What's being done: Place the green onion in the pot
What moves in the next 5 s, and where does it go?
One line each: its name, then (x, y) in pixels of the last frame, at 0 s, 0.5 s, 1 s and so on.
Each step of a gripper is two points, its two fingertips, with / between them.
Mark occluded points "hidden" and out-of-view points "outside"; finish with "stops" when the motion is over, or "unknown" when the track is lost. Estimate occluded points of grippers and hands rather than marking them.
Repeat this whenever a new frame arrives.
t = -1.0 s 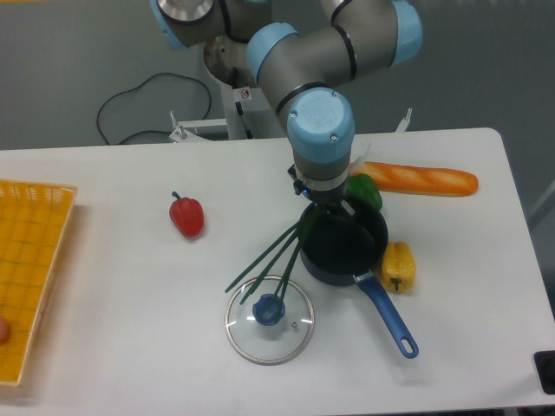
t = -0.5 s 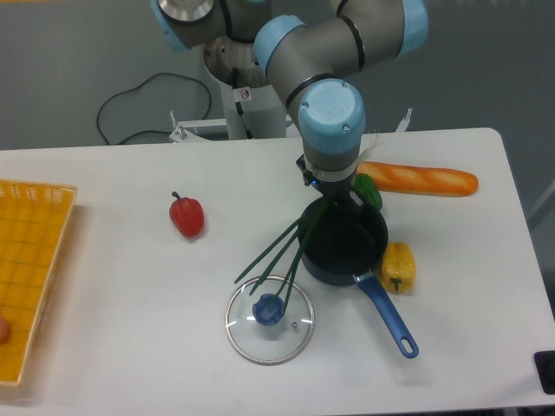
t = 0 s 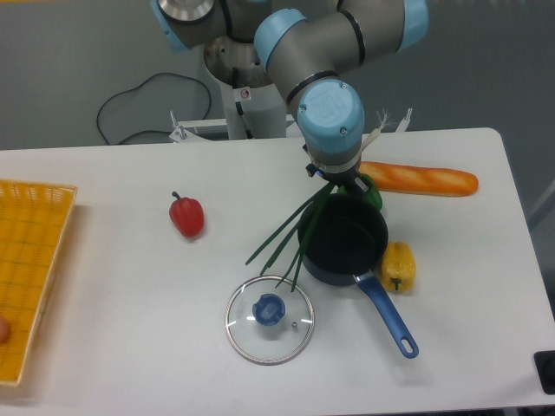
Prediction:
green onion: (317, 204) (328, 193) (350, 184) (366, 182) (379, 182) (378, 186) (374, 190) (371, 193) (371, 194) (371, 194) (369, 198)
gripper: (350, 179)/(342, 173) (359, 172)/(352, 166) (387, 158)/(380, 152) (404, 156)/(397, 150) (418, 158)/(410, 151) (413, 166)/(405, 159) (407, 173)/(399, 165) (401, 178)/(393, 170) (400, 176)/(393, 168) (402, 177)/(394, 168) (396, 184)/(388, 175)

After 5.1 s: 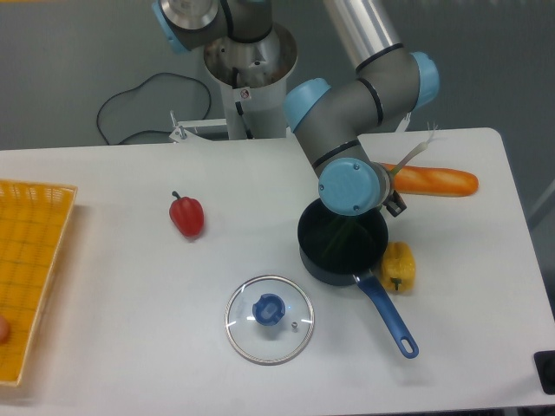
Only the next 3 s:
gripper: (396, 184)/(388, 176) (395, 189)/(388, 181) (394, 189)/(387, 182) (392, 191)/(385, 183) (394, 194)/(382, 180) (398, 198)/(377, 175) (385, 225)/(352, 190)

